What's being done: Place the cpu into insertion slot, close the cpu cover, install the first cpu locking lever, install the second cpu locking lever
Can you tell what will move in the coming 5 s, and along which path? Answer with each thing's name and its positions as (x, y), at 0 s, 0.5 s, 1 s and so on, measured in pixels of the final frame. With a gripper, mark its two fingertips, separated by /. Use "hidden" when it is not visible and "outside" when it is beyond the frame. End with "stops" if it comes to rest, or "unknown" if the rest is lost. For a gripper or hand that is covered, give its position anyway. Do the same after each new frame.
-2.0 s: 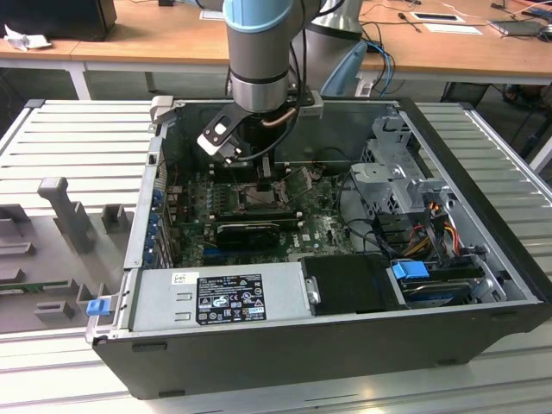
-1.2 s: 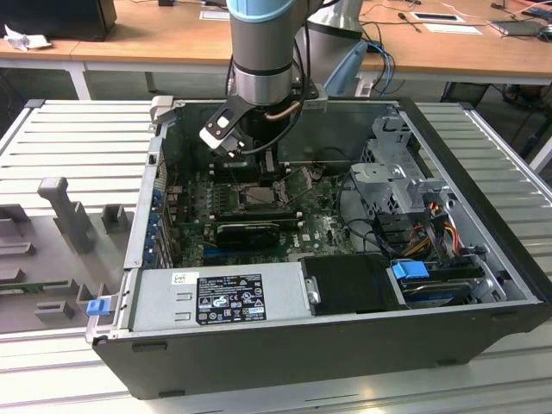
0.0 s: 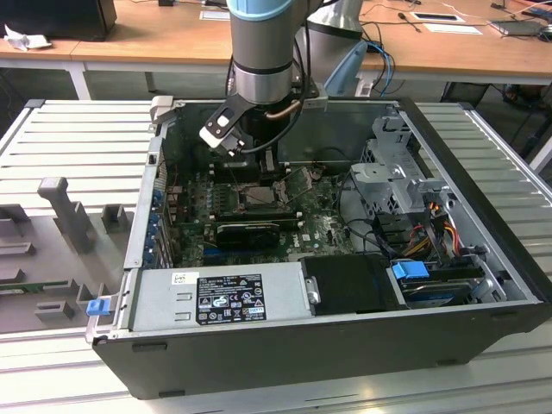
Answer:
gripper: (266, 186)/(266, 186) (267, 186)/(267, 186) (273, 186)/(273, 186) (277, 186)/(277, 185) (279, 185)/(279, 184) (279, 184)/(279, 183) (282, 182)/(282, 182) (287, 182)/(287, 182) (287, 180)/(287, 180) (292, 179)/(292, 179) (294, 177)/(294, 177)

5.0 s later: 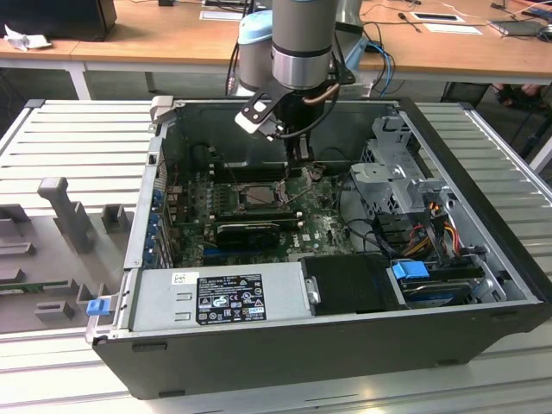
gripper: (294, 177)/(294, 177) (297, 177)/(297, 177) (301, 177)/(301, 177) (307, 177)/(307, 177) (310, 177)/(309, 176) (317, 177)/(317, 176) (321, 179)/(321, 179) (318, 180)/(318, 180) (315, 180)/(315, 180) stops

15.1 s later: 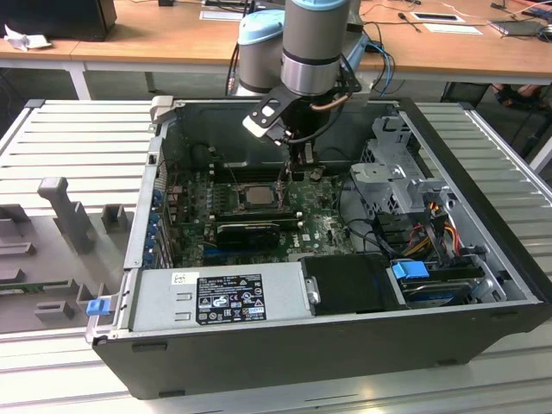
metal CPU socket cover: (283, 180) (282, 180) (282, 180) (282, 180) (281, 180) (280, 180) (277, 182) (265, 192) (260, 196) stops
gripper: (296, 181)/(296, 181) (296, 181)/(296, 181) (295, 181)/(295, 181) (295, 181)/(294, 181) (293, 181)/(293, 181) (292, 181)/(292, 181) (291, 181)/(291, 181) (289, 181)/(289, 181) (288, 181)/(288, 181) (287, 181)/(287, 181) (282, 182)/(282, 182)

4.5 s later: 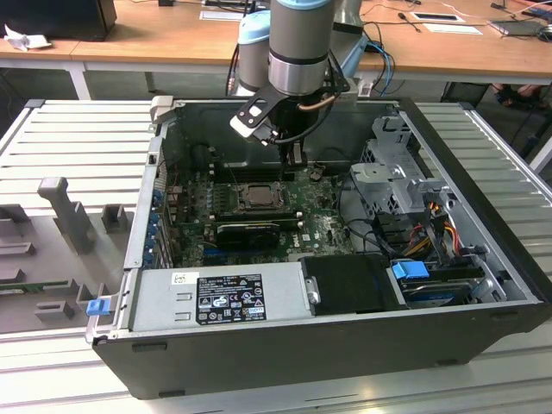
gripper: (287, 181)/(287, 181) (282, 182)/(282, 182) (277, 183)/(277, 182) (269, 183)/(269, 183) (263, 183)/(263, 183) (258, 183)/(258, 183) (258, 183)/(258, 182) (258, 179)/(258, 178) stops

